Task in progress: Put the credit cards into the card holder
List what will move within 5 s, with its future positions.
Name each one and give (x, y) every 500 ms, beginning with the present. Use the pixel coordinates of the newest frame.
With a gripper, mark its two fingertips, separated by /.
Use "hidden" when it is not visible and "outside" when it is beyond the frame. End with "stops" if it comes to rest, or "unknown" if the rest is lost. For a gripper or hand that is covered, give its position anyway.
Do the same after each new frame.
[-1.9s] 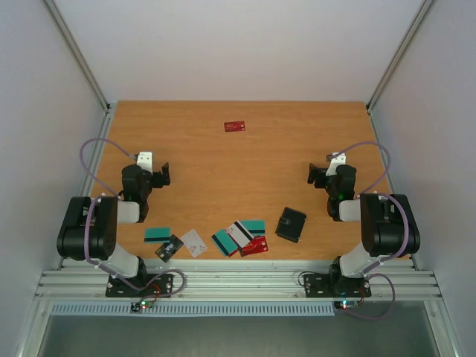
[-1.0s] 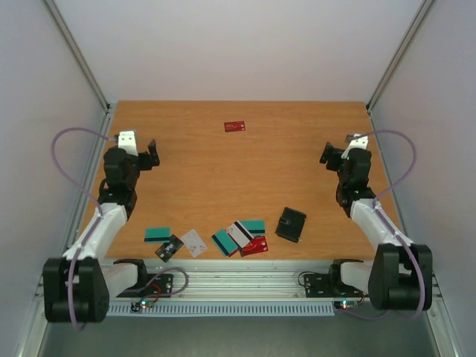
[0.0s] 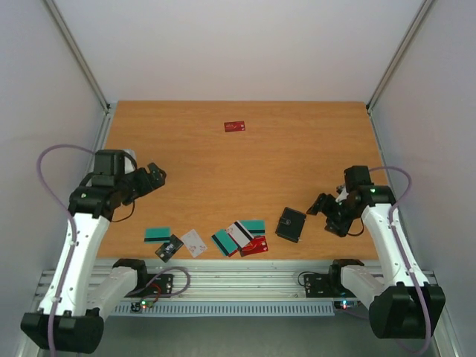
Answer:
black card holder: (291, 225) (291, 225) (291, 225) (291, 223) (289, 217) (282, 194) (265, 178) (260, 176) (261, 175) stops
robot's left gripper: (142, 188)/(166, 176) (172, 205)/(196, 200) (184, 209)/(203, 207) (189, 207)/(204, 206) (198, 203)/(216, 201) (222, 187)/(235, 185) (239, 179)/(247, 178) (249, 174)/(251, 173) (251, 174)/(252, 174) (253, 171)/(253, 171) (253, 171)/(253, 169)
robot's right gripper: (306, 216)/(325, 224) (297, 230)/(312, 237) (293, 234)/(303, 238) (295, 234)/(299, 235) (294, 225)/(296, 225) (287, 202)/(288, 203) (274, 189)/(274, 189) (269, 188)/(269, 188) (267, 188)/(274, 181) (268, 183)/(269, 178) (268, 177)/(268, 176)

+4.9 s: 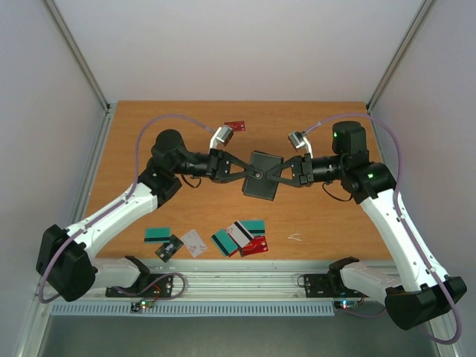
black card holder: (263, 176) (269, 176) (274, 176) (274, 178) (274, 176) (272, 178) (271, 179) (270, 178) (266, 173) (262, 167) (261, 165)
robot's left gripper: (253, 172)/(253, 171) (235, 161)/(242, 163) (248, 179)/(256, 183) (264, 175)/(272, 181) (265, 176)/(273, 181) (262, 171)/(265, 173) (238, 164)/(245, 167) (218, 157)/(242, 171) (235, 166)/(253, 177) (231, 156)/(242, 163) (241, 158)/(247, 163)
robot's right gripper: (268, 177)/(268, 176) (272, 177)/(273, 176) (276, 176)/(277, 176) (277, 179)/(278, 178) (275, 177)/(277, 177) (272, 173)/(273, 173) (272, 178)/(273, 178) (273, 177)/(275, 177) (267, 173)/(268, 173) (266, 168)/(266, 167) (267, 166)/(266, 165)

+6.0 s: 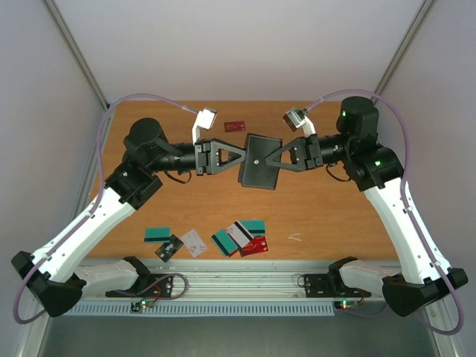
black card holder: (260, 161) (247, 158) (234, 155) (237, 158) (242, 158) (246, 160) (248, 164) (249, 161) (251, 157) stops
robot's left gripper: (248, 154)/(248, 156) (253, 155)/(253, 155) (229, 151)/(230, 151) (233, 154)/(233, 154) (234, 153)/(234, 153) (229, 156)/(230, 156) (234, 161)/(234, 161) (239, 157)/(239, 157) (240, 154)/(240, 154) stops
robot's right gripper: (266, 164)/(265, 163) (266, 164)/(262, 157) (267, 169)/(279, 161) (243, 183)/(263, 170) (240, 178)/(261, 167) (245, 176)/(258, 169) (254, 173)/(262, 169) (256, 171)/(262, 167) (258, 169)/(264, 165) (261, 164)/(266, 162) (261, 163)/(267, 161)

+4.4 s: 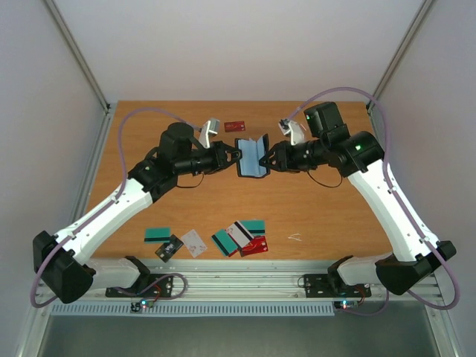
black card holder: (252, 156) (253, 157) (253, 157) (252, 158) (246, 164) (240, 169) (237, 175) (238, 188) (241, 194) (243, 198) (243, 198)
robot's left gripper: (242, 154)/(243, 154) (243, 154)/(244, 154) (243, 154)/(244, 153) (243, 155)/(243, 154) (232, 164)/(242, 159) (217, 172)/(228, 168) (210, 161)/(220, 159) (212, 176)/(225, 173) (222, 172)/(233, 169) (231, 183)/(241, 181) (246, 187)/(254, 185)
robot's right gripper: (261, 165)/(266, 162) (261, 163)/(267, 161) (261, 160)/(266, 158) (266, 161)/(266, 161) (265, 169)/(265, 169) (252, 172)/(252, 172) (234, 162)/(234, 162) (250, 185)/(250, 185) (261, 195)/(261, 195) (262, 200)/(263, 200) (262, 200)/(263, 200)

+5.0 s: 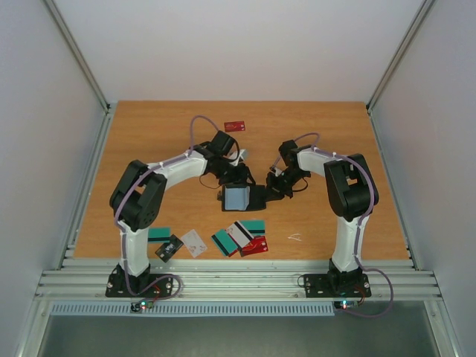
robot's left gripper: (248, 187)/(255, 185) (253, 193)/(260, 191) (253, 188)/(260, 186) (250, 182)/(257, 180) (228, 179)/(238, 179) (174, 230)/(191, 226) (154, 248)/(180, 236) (159, 258)/(179, 240) (160, 270)/(178, 248) stops
robot's right gripper: (262, 200)/(263, 200) (265, 194)/(269, 194) (265, 195)/(269, 196) (262, 190)/(265, 191) (257, 199)/(262, 200) (228, 219)/(232, 217) (204, 218)/(208, 216) (192, 221)/(196, 219) (193, 221)/(197, 219) (199, 224)/(203, 222) (200, 225)/(204, 223)

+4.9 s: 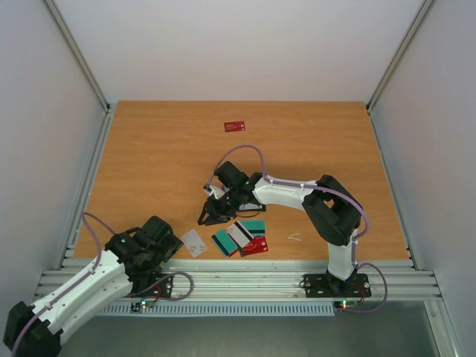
black VIP card: (169, 248) (169, 248) (169, 247) (170, 246) (168, 243) (167, 238) (171, 231) (207, 220) (233, 212) (239, 212) (241, 213)
robot's left gripper: (161, 270)/(176, 247) (163, 269)/(174, 250) (167, 263)/(175, 250) (166, 262)/(172, 254) (165, 254)/(168, 250) (164, 245)/(164, 245) (171, 233)/(171, 233) (206, 213)/(206, 213) (222, 214)/(222, 214) (224, 214)/(224, 214) (226, 213)/(226, 213)
robot's right gripper: (200, 225)/(204, 223) (201, 226)/(205, 224) (205, 226)/(209, 224) (205, 225)/(209, 223) (205, 225)/(209, 223) (205, 224)/(209, 223) (216, 206)/(220, 204) (236, 204)/(236, 196) (247, 208)/(244, 202) (248, 208)/(245, 204) (244, 209)/(243, 208)

